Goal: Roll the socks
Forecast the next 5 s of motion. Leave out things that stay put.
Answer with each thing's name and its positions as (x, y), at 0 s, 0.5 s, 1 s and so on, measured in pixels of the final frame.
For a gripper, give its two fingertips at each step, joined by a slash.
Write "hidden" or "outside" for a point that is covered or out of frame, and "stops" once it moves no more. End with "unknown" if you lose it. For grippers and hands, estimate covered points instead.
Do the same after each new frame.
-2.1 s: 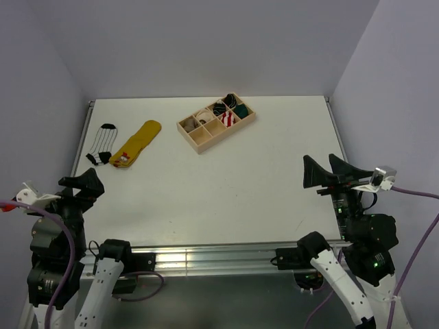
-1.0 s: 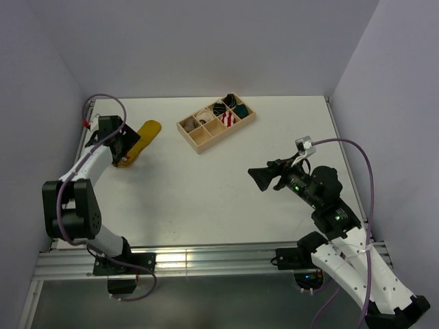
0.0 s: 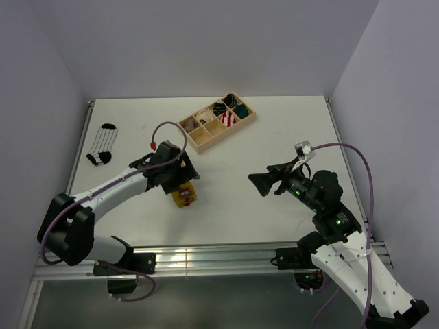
yellow socks: (179, 177) (177, 177) (173, 176) (169, 179) (172, 176) (186, 170) (193, 172) (193, 172) (193, 172) (195, 173) (196, 175)
robot's left gripper: (179, 187)/(197, 176) (169, 152)/(182, 148) (160, 158)/(169, 152) (163, 162)/(176, 155) (179, 190)/(188, 188) (199, 181)/(210, 180) (205, 187)/(220, 192) (206, 189)/(217, 196) (209, 192)/(217, 196) (214, 193)/(214, 193) (220, 194)/(220, 194)
robot's right gripper: (249, 174)/(266, 167) (248, 175)/(265, 168) (248, 176)/(265, 169) (241, 180)/(256, 174) (239, 183)/(253, 178) (239, 186)/(254, 181) (242, 183)/(257, 178) (246, 181)/(263, 177) (249, 180)/(266, 177) (249, 181)/(267, 179) (246, 180)/(262, 180)

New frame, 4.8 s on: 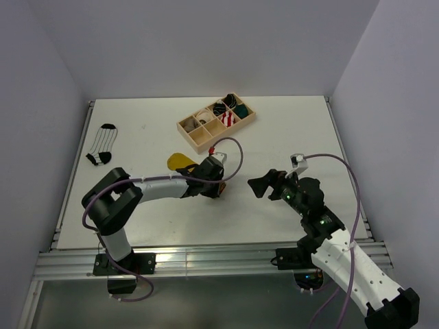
yellow socks: (196, 174) (197, 178) (198, 180) (198, 180) (198, 182) (197, 183) (197, 182) (196, 182) stops
robot's left gripper: (219, 193)/(219, 193) (221, 193)/(221, 193) (224, 191)/(224, 191) (223, 194)/(223, 194) (224, 195)/(224, 195) (220, 196)/(224, 194) (219, 195)/(229, 196) (220, 194)/(228, 198) (222, 194)/(229, 198) (222, 194)/(227, 197) (222, 195)/(223, 195)
robot's right gripper: (249, 180)/(265, 180) (237, 184)/(251, 187) (231, 191)/(237, 193) (225, 189)/(229, 191) (223, 186)/(226, 188) (225, 188)/(225, 188) (226, 187)/(226, 187) (226, 188)/(226, 188) (225, 188)/(225, 188) (225, 188)/(225, 188) (221, 181)/(228, 184)

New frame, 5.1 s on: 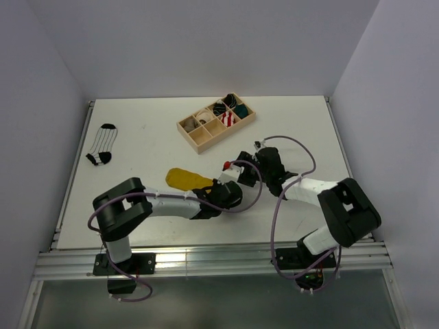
yellow socks: (193, 183) (188, 186) (187, 190) (188, 190) (193, 187) (201, 178) (201, 177) (198, 177) (194, 179) (190, 181) (187, 186)
robot's left gripper: (223, 194)/(224, 194) (214, 195)/(214, 195) (210, 199)/(210, 199) (210, 200)/(211, 199) (213, 198)/(213, 197) (205, 185)/(211, 183) (207, 185)/(217, 187) (214, 189)/(223, 194) (219, 197)/(219, 197) (209, 195)/(209, 195) (205, 201)/(205, 201)
robot's right gripper: (223, 174)/(233, 179) (225, 175)/(235, 179) (215, 188)/(224, 192) (209, 189)/(216, 191) (215, 190)/(215, 190) (223, 185)/(223, 185) (225, 186)/(225, 186) (224, 186)/(224, 186) (223, 187)/(223, 187) (219, 180)/(226, 182) (214, 184)/(223, 187)

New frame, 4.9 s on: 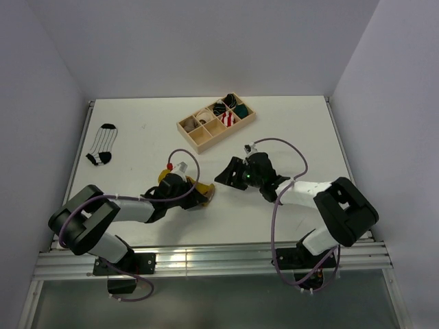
yellow socks: (187, 186) (190, 188) (192, 188) (196, 188) (196, 185) (195, 184) (194, 184) (193, 182) stops
robot's left gripper: (206, 200)/(206, 200) (206, 201)/(206, 201) (205, 202)/(205, 202) (199, 194)/(204, 191) (208, 187)/(217, 189) (216, 194)/(225, 198) (214, 195)/(221, 197) (215, 196)/(215, 196) (212, 193)/(212, 193) (208, 193)/(208, 193) (208, 193)/(208, 193)
robot's right gripper: (215, 179)/(224, 182) (208, 189)/(217, 192) (209, 191)/(210, 191) (215, 189)/(215, 189) (221, 188)/(221, 188) (221, 189)/(221, 189) (220, 189)/(220, 189) (219, 188)/(220, 189) (223, 175)/(232, 179) (214, 186)/(223, 190) (210, 186)/(215, 188)

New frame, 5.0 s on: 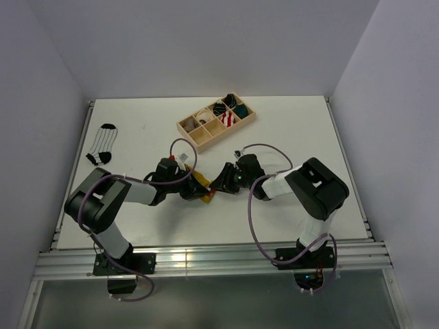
robot's left gripper: (208, 193)/(208, 193) (199, 192)/(207, 190) (209, 191)/(221, 194) (208, 195)/(213, 197) (209, 196)/(211, 197) (207, 195)/(208, 194) (208, 198)/(209, 197) (209, 198)/(210, 197) (198, 194)/(210, 190) (205, 188)/(218, 191) (207, 195)/(217, 199)

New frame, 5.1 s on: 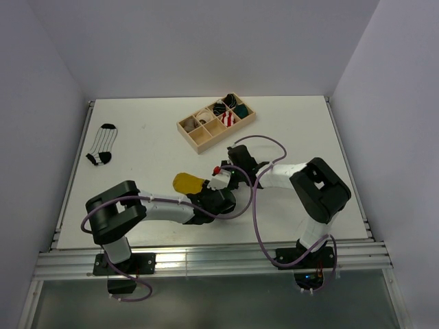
robot's left gripper: (207, 195)/(214, 198) (211, 195)/(212, 195) (211, 194)/(211, 194) (206, 195)/(206, 195) (205, 195)/(205, 195) (204, 195)/(207, 193) (199, 187)/(213, 187) (203, 194)/(214, 196) (208, 194)/(209, 194) (205, 192)/(205, 192) (203, 189)/(203, 189)
robot's right gripper: (212, 188)/(213, 188) (213, 185)/(217, 187) (213, 176)/(221, 180) (209, 183)/(218, 187) (205, 185)/(213, 189) (208, 186)/(209, 187) (208, 187)/(210, 187) (209, 188)/(211, 188) (208, 187)/(212, 188) (206, 179)/(216, 183) (205, 182)/(214, 187)

